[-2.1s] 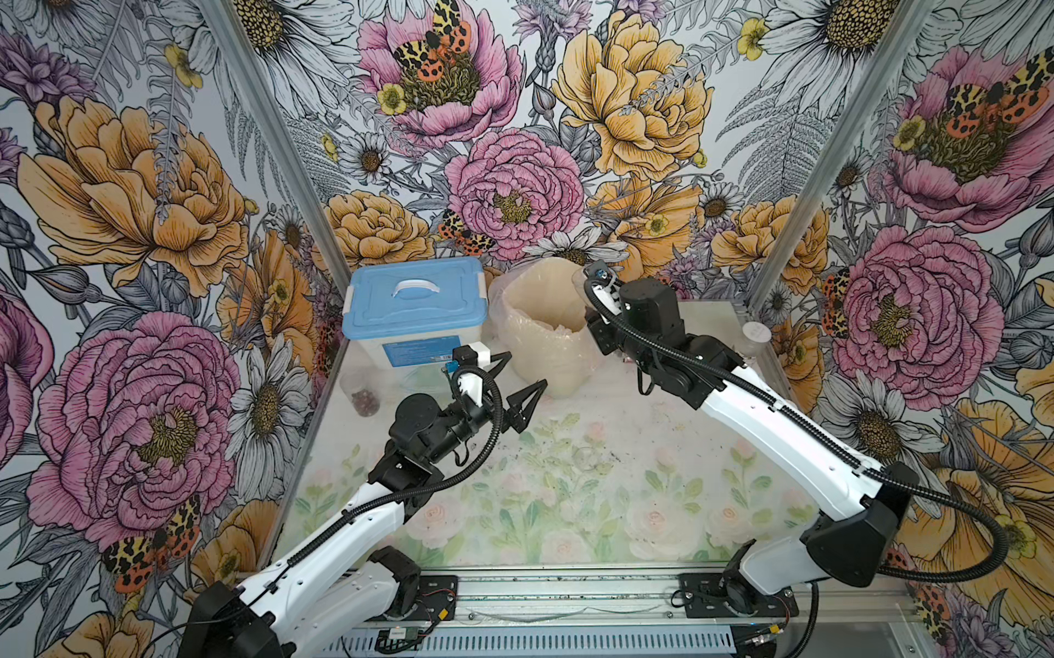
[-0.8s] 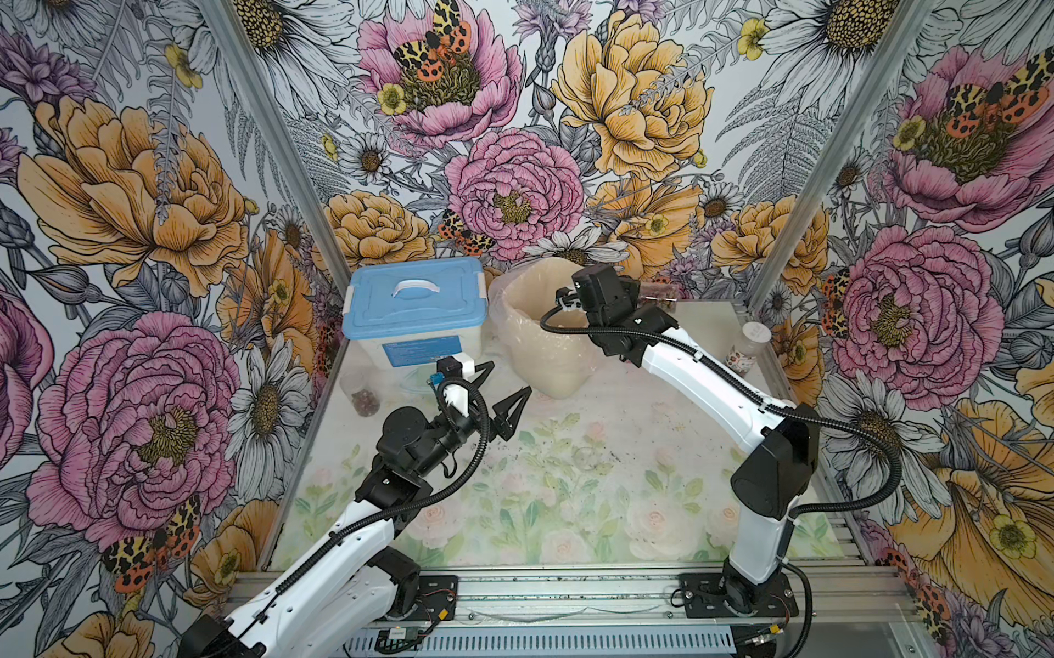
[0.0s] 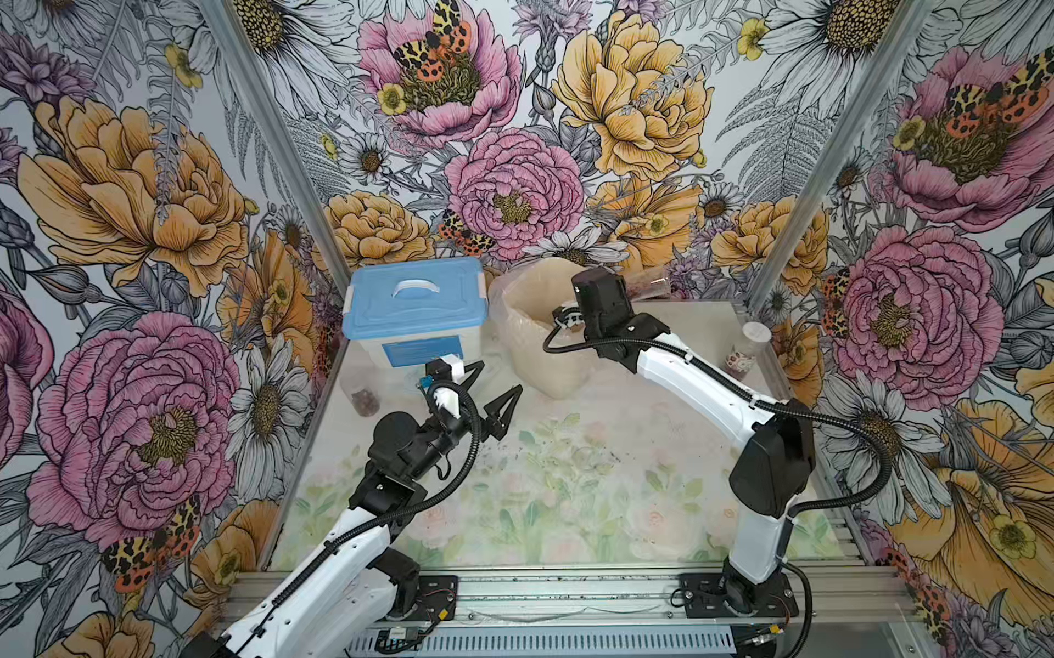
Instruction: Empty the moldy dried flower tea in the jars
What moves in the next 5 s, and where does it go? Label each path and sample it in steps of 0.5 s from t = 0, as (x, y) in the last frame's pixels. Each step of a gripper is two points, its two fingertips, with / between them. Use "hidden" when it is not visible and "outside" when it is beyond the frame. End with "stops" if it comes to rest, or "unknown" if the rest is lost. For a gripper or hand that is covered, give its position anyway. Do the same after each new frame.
clear jar of dried flower tea: (637, 286) (641, 277) (645, 269) (645, 267) (640, 277) (639, 280) (639, 281) (647, 267) (647, 267) (643, 280) (642, 293)
robot's left gripper: (484, 364)/(520, 387) (481, 364)/(517, 386) (479, 365)/(515, 386) (477, 366)/(513, 387) (476, 365)/(512, 386) (475, 365)/(512, 386) (475, 365)/(512, 386) (471, 365)/(508, 386) (469, 364)/(505, 384) (464, 363)/(500, 380) (470, 333)/(502, 340)

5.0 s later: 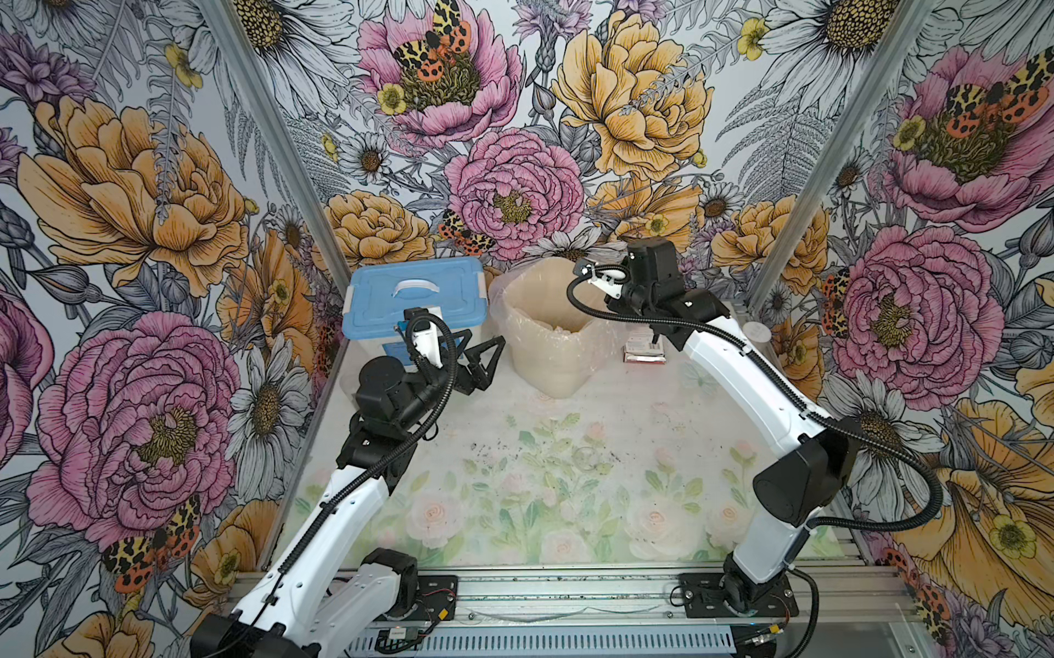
clear jar of dried flower tea: (642, 293) (637, 303) (630, 311) (624, 314) (621, 314) (618, 314) (617, 313) (617, 313) (618, 309) (619, 300) (619, 291)
robot's left gripper: (471, 333)/(502, 340) (507, 303)/(529, 305) (544, 291)/(560, 291) (567, 300)/(579, 300) (583, 304)/(588, 304) (583, 312)/(585, 312) (585, 313)/(587, 313) (583, 311)/(585, 312) (578, 305)/(580, 305) (576, 296)/(578, 296) (576, 290)/(578, 290)
robot's right gripper: (613, 286)/(623, 265) (606, 304)/(617, 283) (602, 320)/(613, 299) (598, 326)/(608, 304) (596, 327)/(607, 304) (599, 331)/(609, 310) (599, 343)/(618, 303) (621, 346)/(650, 302) (655, 304)/(693, 305) (667, 298)/(673, 328) (661, 285)/(653, 314)

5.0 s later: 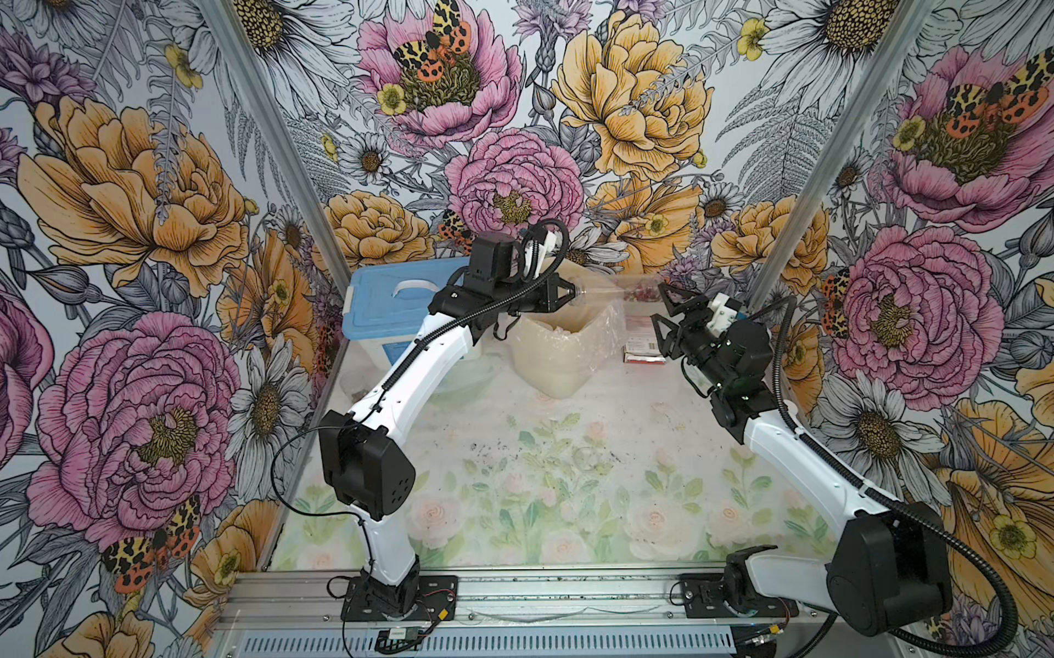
clear jar of dried flower tea: (619, 291) (621, 292) (623, 293) (624, 293) (623, 292) (616, 287) (611, 274) (610, 273) (605, 278) (596, 281) (584, 282)
robot's left gripper: (576, 290)/(578, 290) (580, 293)/(582, 292) (585, 295)/(587, 295) (587, 296)/(588, 296) (571, 298)/(581, 297) (507, 309)/(531, 307) (479, 361)/(511, 366) (469, 375)/(504, 383) (459, 375)/(495, 381) (453, 375)/(489, 378) (447, 372)/(482, 373)
robot's right gripper: (661, 285)/(653, 314) (654, 281)/(644, 306) (658, 274)/(647, 295) (656, 272)/(646, 289) (658, 272)/(649, 289) (651, 267)/(644, 284) (642, 249)/(642, 266) (638, 243)/(645, 258) (626, 241)/(638, 253) (587, 243)/(608, 246) (563, 259)/(587, 253)

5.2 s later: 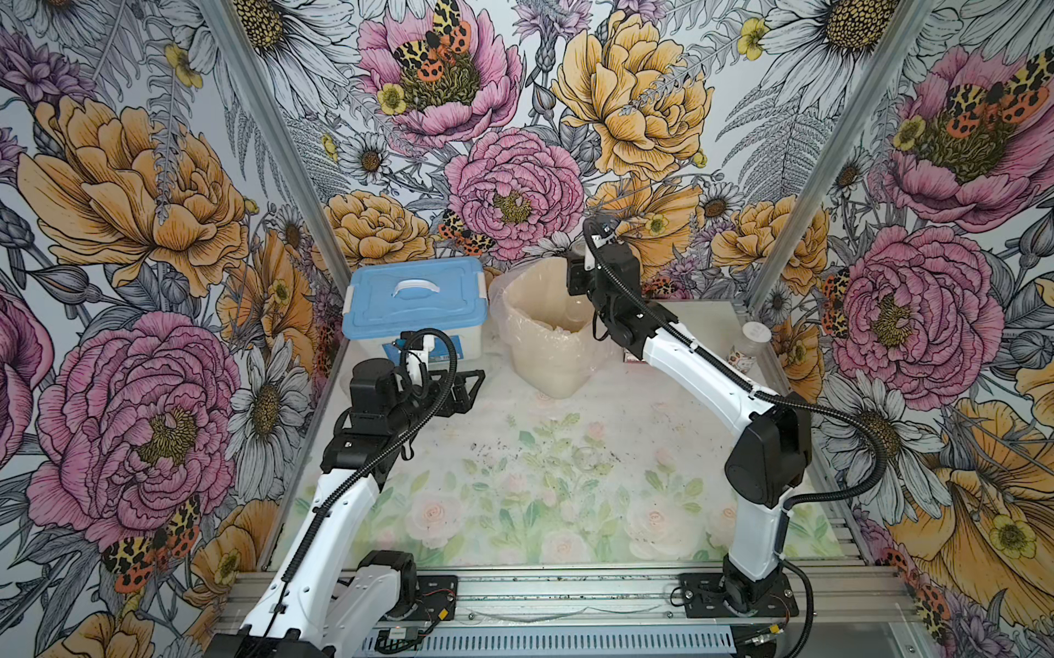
clear jar of dried flower tea: (580, 283) (574, 285) (571, 286) (575, 284) (589, 266) (609, 275) (605, 295) (596, 298) (591, 301) stops
robot's left gripper: (448, 373)/(482, 374) (447, 374)/(482, 375) (447, 374)/(481, 375) (447, 374)/(481, 375) (461, 361)/(488, 357) (506, 324)/(524, 316) (542, 315)/(550, 300) (550, 321)/(562, 303) (558, 317)/(569, 300) stops
robot's right gripper: (572, 252)/(596, 250) (559, 255)/(583, 252) (567, 253)/(589, 252) (566, 254)/(589, 254) (585, 233)/(607, 237) (646, 222)/(661, 236) (634, 267)/(638, 283) (634, 264)/(633, 280) (625, 267)/(622, 284) (618, 270)/(615, 287) (618, 270)/(614, 287)

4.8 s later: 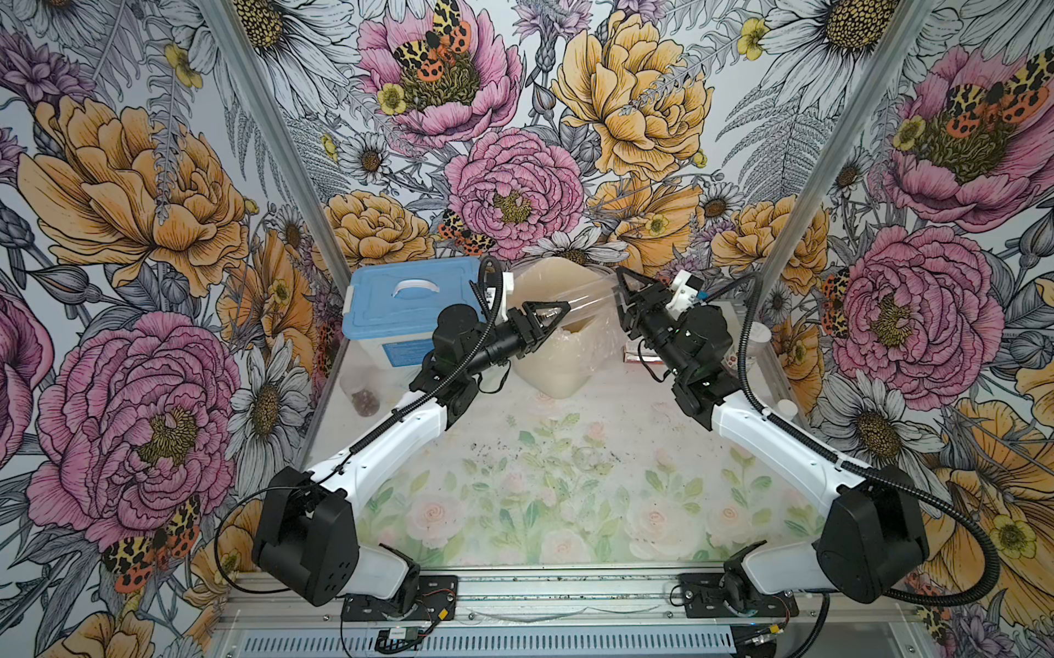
clear jar of dried flower tea: (588, 303) (588, 304) (585, 334) (581, 364) (578, 393) (579, 400) (579, 408) (578, 415) stops
robot's left gripper: (562, 317)/(569, 307) (561, 320)/(570, 310) (557, 322)/(568, 316) (552, 342)/(570, 347) (552, 386)/(574, 399) (557, 397)/(577, 414) (563, 400)/(580, 419) (565, 401)/(582, 419) (566, 401)/(583, 420) (563, 399)/(584, 422) (559, 391)/(587, 418)
robot's right gripper: (618, 269)/(615, 286) (618, 272)/(614, 290) (620, 272)/(618, 301) (654, 295)/(665, 323) (666, 321)/(690, 346) (662, 347)/(689, 370) (662, 350)/(689, 373) stops

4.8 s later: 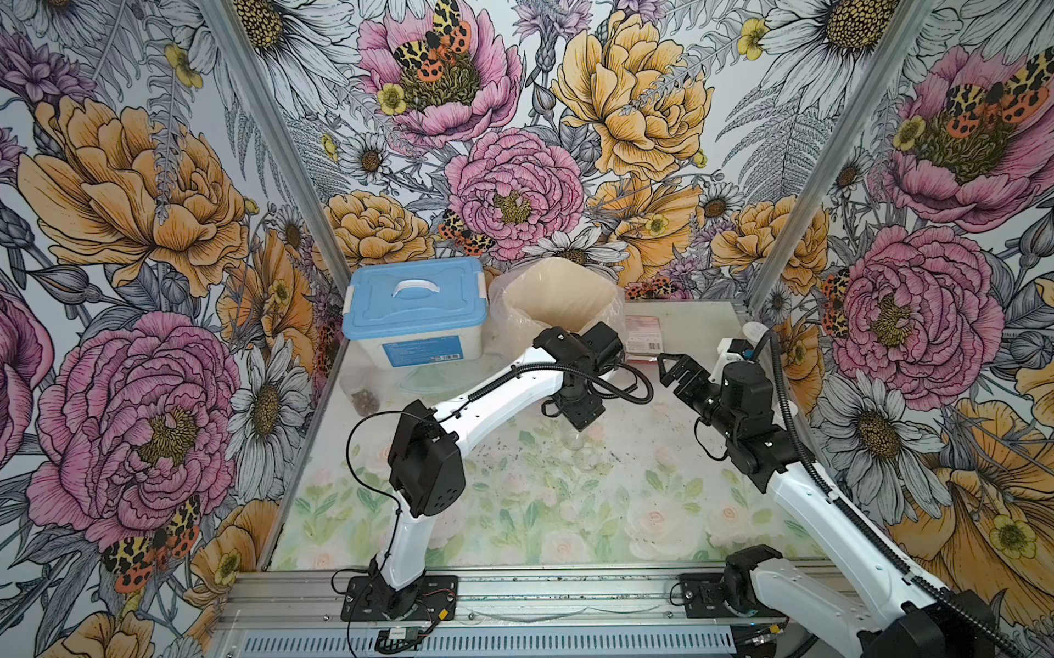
clear jar of dried flower tea: (361, 392) (361, 392) (361, 392) hidden (361, 392) (361, 392) (361, 392) (361, 392) (367, 392) (401, 382) (448, 367)
robot's left gripper: (561, 397)/(584, 422) (550, 366)/(585, 394) (421, 383)/(470, 377) (333, 415)/(372, 384) (327, 415)/(362, 384) (329, 393)/(366, 368) (337, 396)/(372, 377) (341, 398)/(370, 383) (346, 395)/(368, 385) (388, 380)/(412, 374) (433, 364)/(457, 361)
robot's right gripper: (661, 356)/(688, 379) (660, 357)/(689, 378) (648, 366)/(680, 376) (632, 378)/(669, 377) (628, 389)/(666, 382) (626, 393)/(664, 385) (623, 396)/(661, 388) (620, 400)/(657, 392) (619, 400)/(656, 392) (620, 398)/(657, 390) (613, 403)/(648, 391)

